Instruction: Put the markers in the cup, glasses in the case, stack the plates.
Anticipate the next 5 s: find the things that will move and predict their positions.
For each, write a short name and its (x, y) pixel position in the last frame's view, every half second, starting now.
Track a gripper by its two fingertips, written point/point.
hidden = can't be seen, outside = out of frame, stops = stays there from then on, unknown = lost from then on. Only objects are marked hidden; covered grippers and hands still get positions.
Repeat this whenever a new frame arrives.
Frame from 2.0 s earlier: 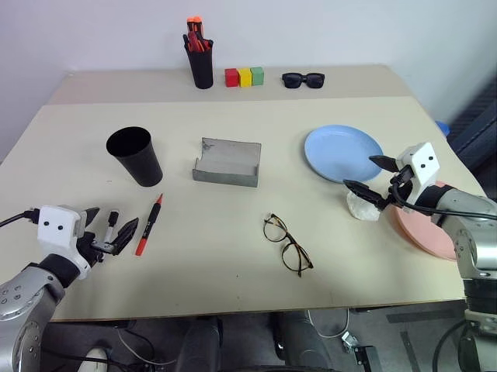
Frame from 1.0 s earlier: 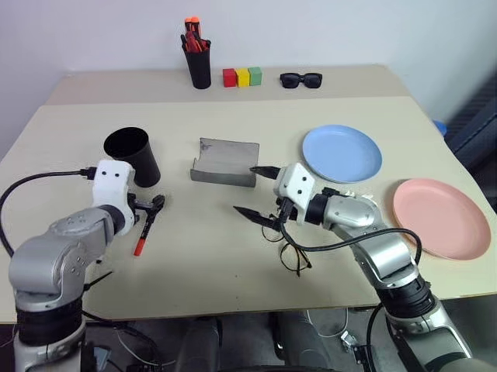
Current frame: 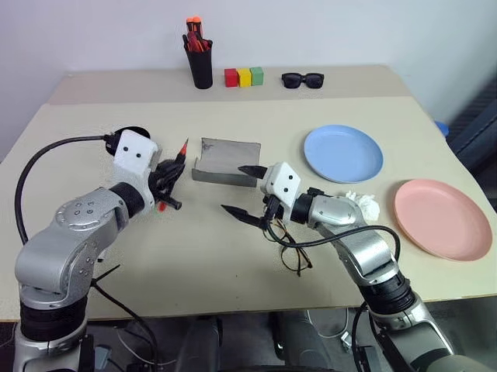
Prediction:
red and black marker: (174, 175) (118, 97) (124, 115) hidden (138, 149) (138, 149) (138, 149) (138, 149) hidden hidden (142, 150)
white marker with black cap: (107, 236) (107, 236) hidden hidden (107, 236) (106, 236) (94, 183) (81, 103) hidden hidden hidden
left gripper: (172, 162)/(182, 164) (109, 79)/(118, 79) (109, 100)/(127, 99) (70, 112)/(105, 110) (34, 159)/(63, 156) (90, 212)/(116, 212) (84, 154)/(93, 154) (79, 72)/(93, 75) (119, 85)/(144, 95) (159, 97)/(195, 115) (210, 139)/(231, 161)
right gripper: (238, 167)/(221, 205) (237, 166)/(219, 202) (236, 166)/(217, 201) (237, 167)/(218, 202) (238, 172)/(220, 206) (237, 173)/(219, 207) (240, 164)/(220, 198) (245, 152)/(223, 184) (251, 152)/(229, 184) (257, 152)/(236, 185) (277, 162)/(258, 196)

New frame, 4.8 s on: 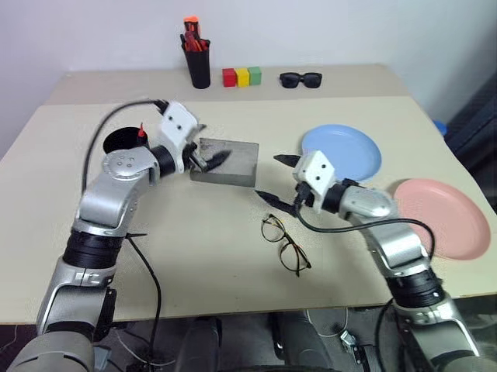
gray glasses case: (227, 163) (229, 173) (232, 183) (231, 190) (230, 191) (229, 191) (229, 191) (229, 191) (229, 191) (231, 191) (234, 196)
tortoiseshell eyeglasses: (287, 244) (287, 244) (287, 244) (288, 241) (288, 237) (281, 208) (245, 198) (231, 198) (231, 202) (232, 201) (233, 206)
left gripper: (207, 126)/(231, 151) (216, 159)/(231, 175) (226, 192)/(231, 198) (219, 201)/(223, 210) (204, 199)/(210, 213) (176, 196)/(186, 212) (161, 206)/(174, 221) (177, 191)/(184, 198) (212, 168)/(215, 171) (219, 152)/(222, 155) (220, 161)/(223, 164)
right gripper: (273, 157)/(254, 190) (282, 171)/(265, 205) (291, 186)/(276, 220) (294, 200)/(282, 226) (292, 213)/(286, 227) (283, 198)/(282, 202) (247, 188)/(246, 192) (236, 167)/(234, 185) (261, 178)/(256, 204) (277, 194)/(271, 221) (273, 197)/(267, 224)

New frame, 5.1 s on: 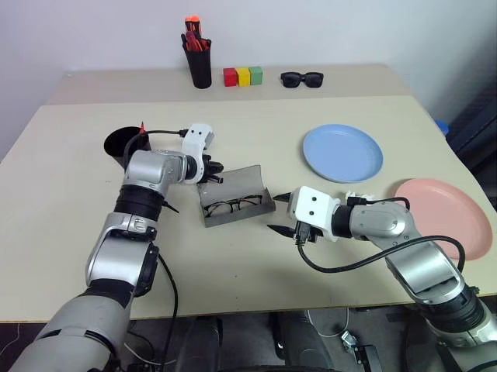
gray glasses case: (235, 197) (245, 215) (248, 218) (250, 220) (251, 220) (246, 216) (247, 217) (252, 223) stops
tortoiseshell eyeglasses: (234, 207) (249, 226) (249, 226) (249, 226) (249, 226) (249, 226) (249, 226) hidden hidden hidden hidden
blue plate: (343, 153) (343, 153) (343, 153) (343, 153) (343, 153) (343, 153) (343, 153) (343, 153) (343, 153) (348, 150) (398, 158)
left gripper: (221, 164)/(224, 167) (228, 185)/(232, 188) (232, 191)/(236, 195) (236, 198)/(239, 201) (244, 199)/(247, 202) (250, 189)/(253, 192) (219, 181)/(223, 184) (241, 212)/(245, 215) (238, 189)/(242, 192) (222, 183)/(226, 186) (228, 186)/(231, 189)
right gripper: (272, 198)/(266, 225) (273, 195)/(267, 223) (282, 192)/(276, 218) (292, 188)/(284, 214) (301, 188)/(292, 212) (304, 188)/(295, 212) (304, 188)/(294, 212) (303, 186)/(293, 210) (315, 169)/(303, 191) (332, 168)/(326, 177) (383, 181)/(379, 187)

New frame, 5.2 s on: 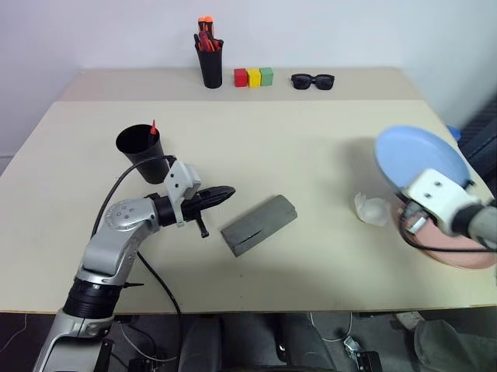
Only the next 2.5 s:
blue plate: (422, 163) (444, 197) (447, 212) (448, 218) stops
crumpled white tissue: (363, 206) (367, 203) (373, 199) (432, 183) (427, 207) (426, 226)
left gripper: (233, 188)/(236, 191) (239, 190)/(242, 193) (241, 191)/(244, 194) (228, 185)/(232, 188) (192, 193)/(195, 195) (150, 203)/(154, 205)
right gripper: (406, 187)/(402, 194) (409, 203)/(403, 210) (390, 200)/(383, 207) (438, 181)/(429, 191) (404, 177)/(387, 193) (349, 160)/(333, 176)

